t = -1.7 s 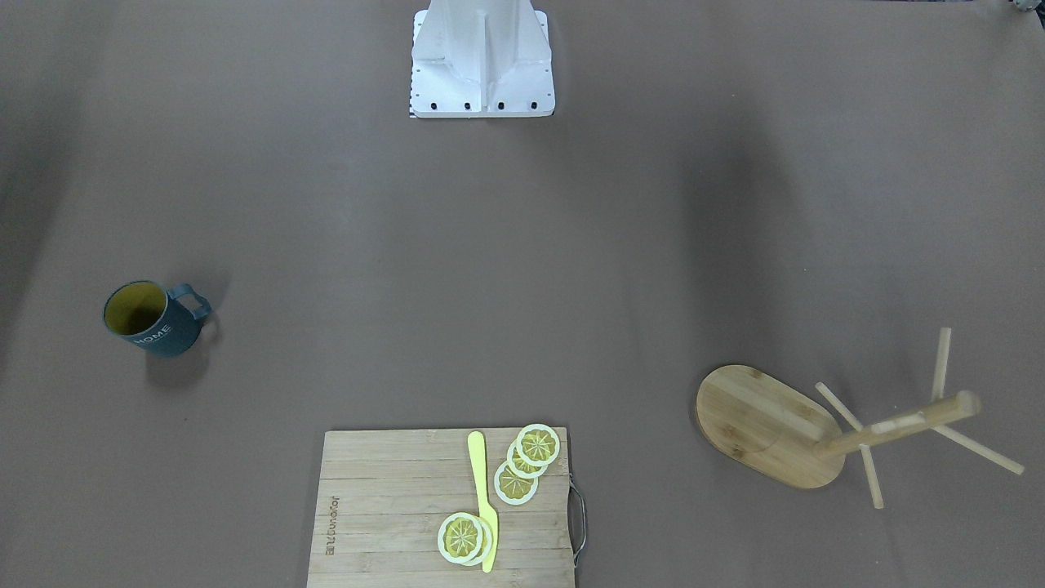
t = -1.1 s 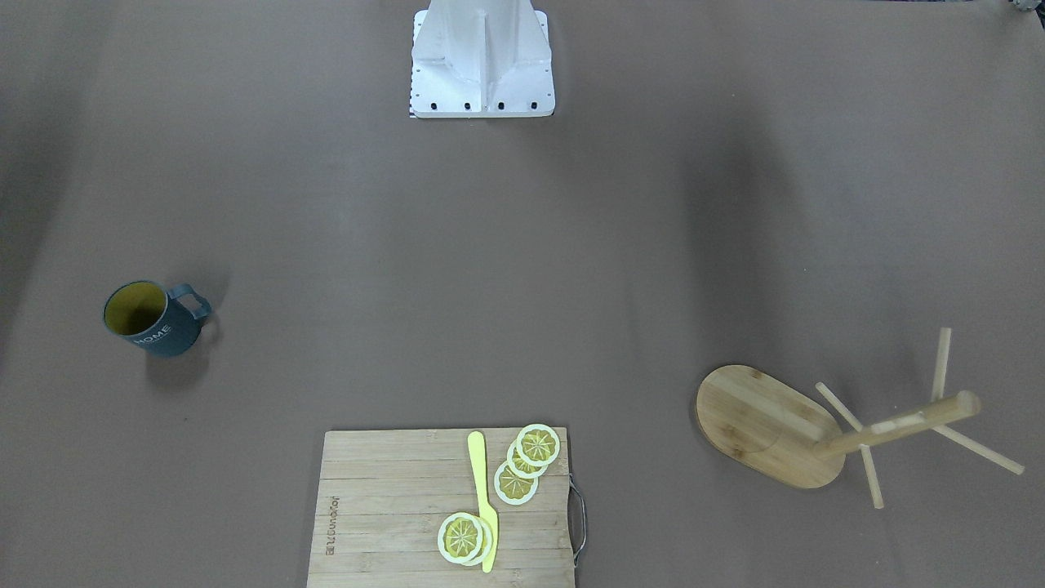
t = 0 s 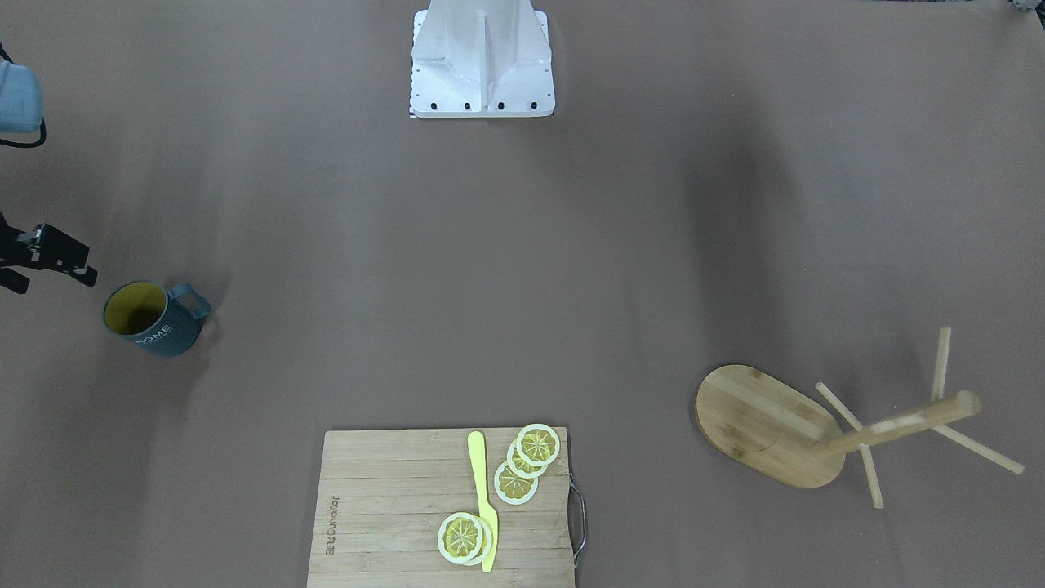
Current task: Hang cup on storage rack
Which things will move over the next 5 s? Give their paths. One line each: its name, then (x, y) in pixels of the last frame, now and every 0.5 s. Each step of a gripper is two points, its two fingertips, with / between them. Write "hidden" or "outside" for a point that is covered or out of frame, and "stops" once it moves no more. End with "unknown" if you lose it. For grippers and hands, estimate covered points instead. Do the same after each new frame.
dark teal mug: (157, 319) (157, 319) (157, 319) (166, 319) (242, 308) (349, 287) (430, 252) (491, 223) (495, 217) stops
robot's left gripper: outside outside outside outside outside outside outside outside outside outside (1014, 226)/(963, 200)
robot's right gripper: (85, 282)/(22, 288) (135, 305)/(76, 310) (136, 319)/(92, 321) (124, 320)/(120, 320) (183, 315)/(180, 315) (341, 292)/(339, 292) (434, 252)/(432, 253) (467, 231)/(464, 232) (475, 220)/(472, 221) (484, 216)/(467, 221) (477, 221)/(453, 228)

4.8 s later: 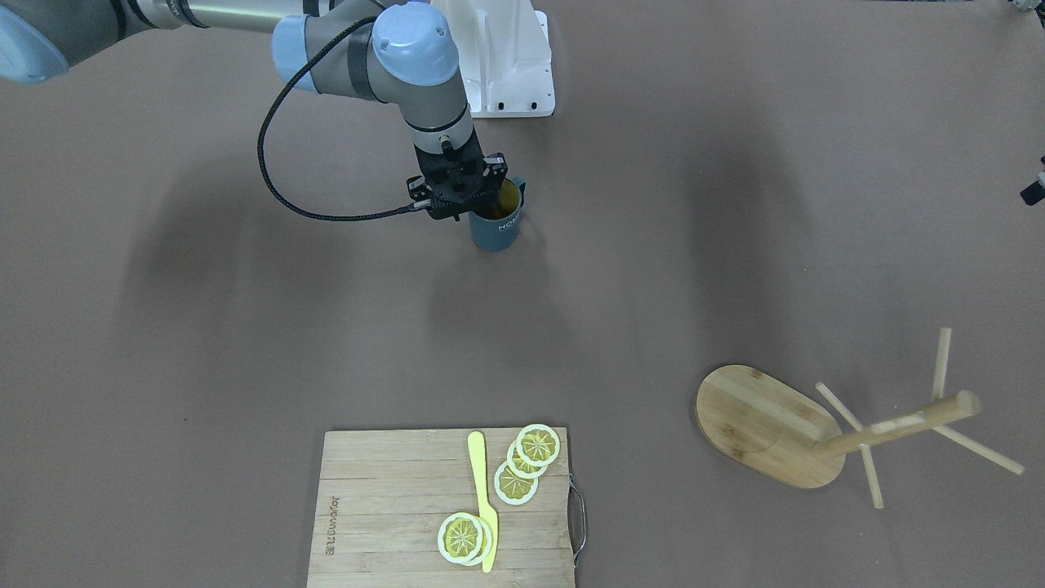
dark teal mug: (496, 214) (496, 214) (496, 214) (496, 214) (496, 214) (496, 214) (496, 214) (496, 215) (495, 216) (509, 235) (534, 264)
robot's left gripper: outside/(1023, 202) (926, 230)/(878, 195) (772, 234)/(725, 193) (662, 212)/(621, 173) (605, 178)/(566, 141) (541, 181)/(502, 148) (540, 198)/(502, 168) (544, 215)/(507, 188) (527, 215)/(500, 194) (515, 207)/(506, 200) (524, 221)/(514, 213)
robot's right gripper: (486, 216)/(463, 222) (452, 234)/(427, 240) (332, 271)/(302, 275) (134, 306)/(87, 310) (54, 302)/(6, 305) (11, 301)/outside outside outside outside outside outside

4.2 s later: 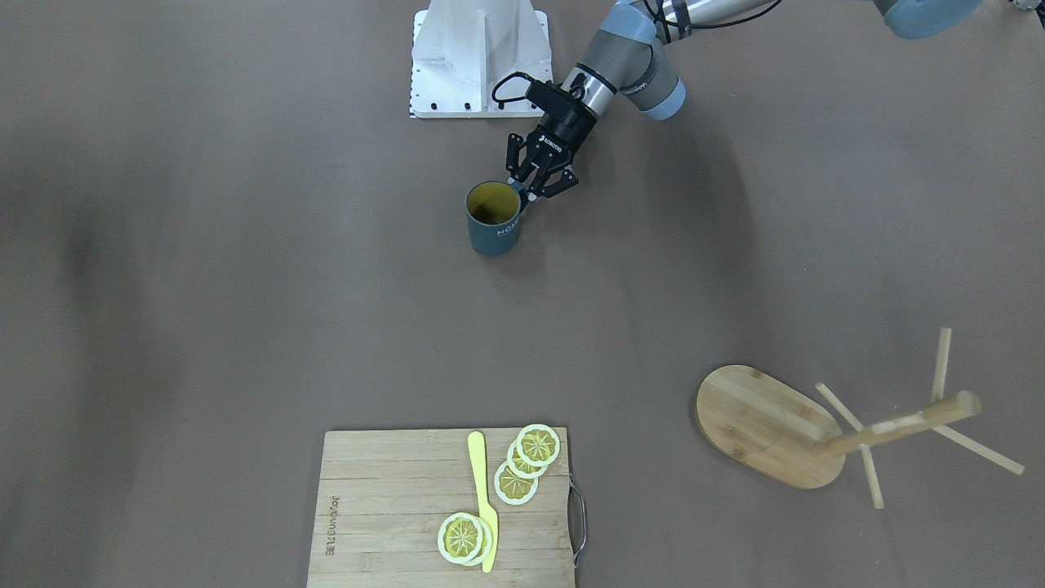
dark teal mug: (495, 217) (519, 246) (544, 275) (613, 336) (712, 406) (775, 432) (833, 455) (853, 446) (870, 439) stops
robot's left gripper: (519, 211)/(506, 201) (514, 205)/(504, 198) (546, 249)/(536, 241) (631, 326)/(627, 324) (723, 382)/(732, 385) (779, 408)/(797, 412) (813, 411)/(833, 416) (840, 405)/(859, 411) (853, 401)/(872, 406) (846, 393)/(881, 403) (838, 332)/(912, 350)

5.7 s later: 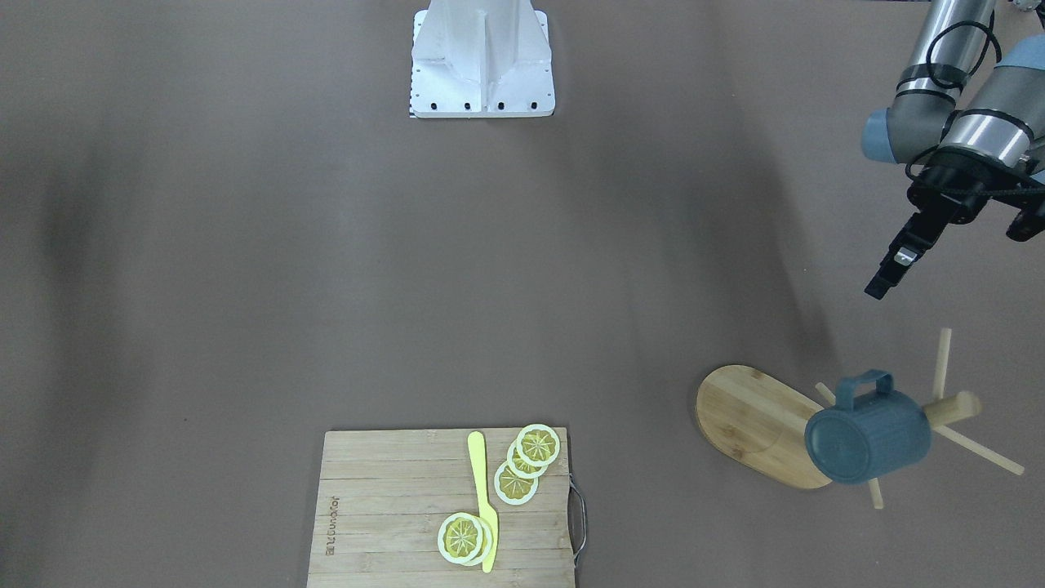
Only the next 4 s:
robot's left gripper: (870, 296)/(882, 284) (985, 288)/(958, 268) outside outside outside outside outside outside/(1040, 214) outside/(1038, 212)

